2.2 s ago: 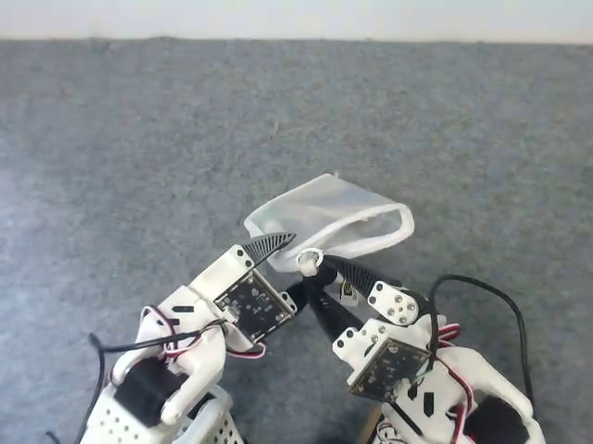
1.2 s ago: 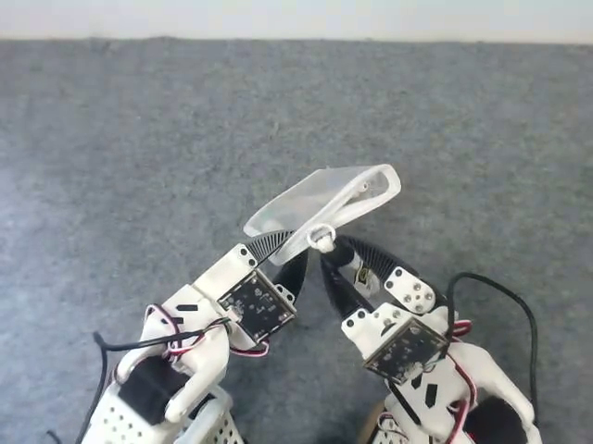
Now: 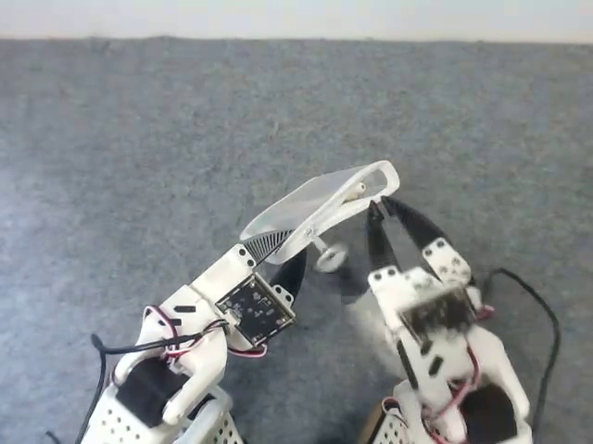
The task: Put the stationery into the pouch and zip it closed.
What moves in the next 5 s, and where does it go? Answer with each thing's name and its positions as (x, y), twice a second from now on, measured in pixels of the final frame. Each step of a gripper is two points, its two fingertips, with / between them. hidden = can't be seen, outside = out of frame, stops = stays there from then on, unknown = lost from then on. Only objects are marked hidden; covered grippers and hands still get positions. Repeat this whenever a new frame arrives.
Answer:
right gripper: (372, 200)/(382, 196) (352, 227)/(369, 212) (332, 254)/(356, 227) (318, 264)/(344, 233) (308, 264)/(331, 232) (307, 256)/(324, 232) (324, 235)/(333, 228) (354, 222)/(366, 213) (337, 253)/(363, 225) (324, 259)/(354, 225) (313, 248)/(342, 218)

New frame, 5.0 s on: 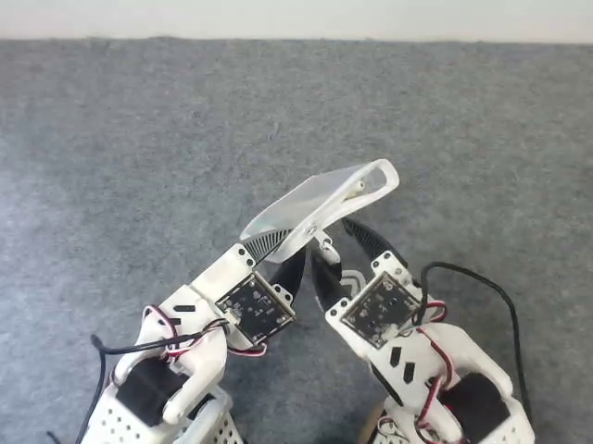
right gripper: (313, 248)/(342, 218) (309, 240)/(330, 222) (328, 229)/(338, 221) (347, 219)/(356, 212) (361, 206)/(371, 198) (377, 191)/(388, 184) (396, 186)/(406, 180) (412, 177)/(421, 173) (420, 178)/(429, 174) (426, 182)/(435, 178) (431, 187)/(441, 182)

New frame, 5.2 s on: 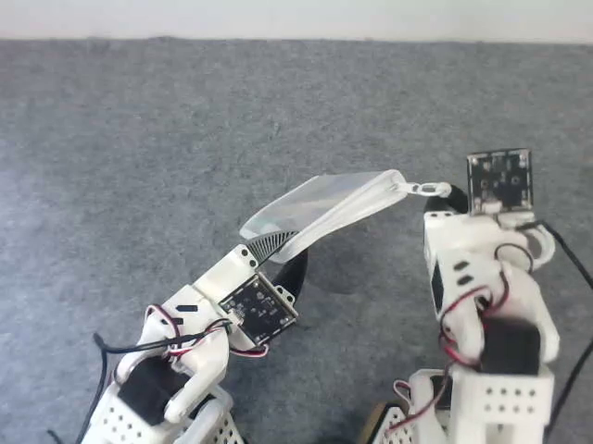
translucent white zipper pouch: (322, 212) (321, 211) (321, 209) (319, 218) (318, 230) (310, 234) (292, 285) (283, 318) stops
green and white glue stick: (268, 228) (268, 228) (268, 228) (266, 230) (263, 234) (254, 231) (251, 252) (253, 268) stops
beige pen: hidden hidden hidden hidden (298, 225) hidden (296, 302) stops
pastel blue and peach pen: (327, 208) (327, 207) (326, 206) (323, 214) (319, 224) hidden (322, 314) stops
left gripper: (300, 232)/(307, 239) (299, 231)/(306, 238) (298, 231)/(305, 238) (291, 236)/(307, 250) (283, 243)/(309, 266) (255, 239)/(293, 261) (213, 226)/(275, 243) (188, 218)/(257, 230) (176, 216)/(233, 220) (163, 214)/(209, 209) (164, 219)/(203, 213)
right gripper: (434, 189)/(444, 184) (412, 202)/(433, 192) (390, 215)/(422, 199) (378, 213)/(404, 200) (370, 207)/(383, 200) (366, 204)/(375, 200) (366, 204)/(375, 200) (374, 209)/(383, 204) (387, 216)/(396, 212) (401, 223)/(408, 220) (403, 224)/(411, 224)

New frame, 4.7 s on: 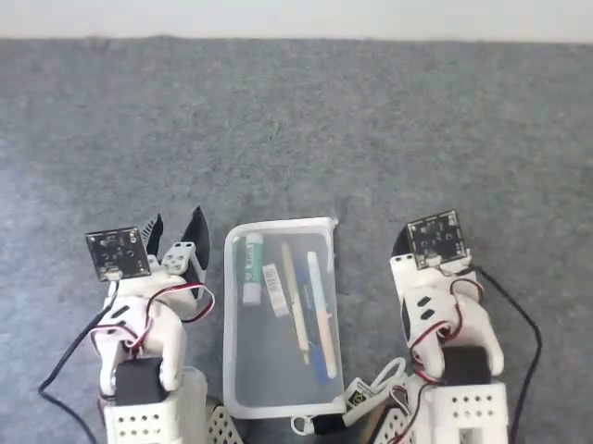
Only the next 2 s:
left gripper: (158, 213)/(199, 205) (167, 225)/(206, 218) (175, 248)/(212, 242) (179, 265)/(206, 260) (180, 275)/(192, 271)
right gripper: (406, 226)/(413, 223) (399, 235)/(407, 235) (392, 280)/(401, 280) (391, 302)/(399, 302) (391, 302)/(399, 302)

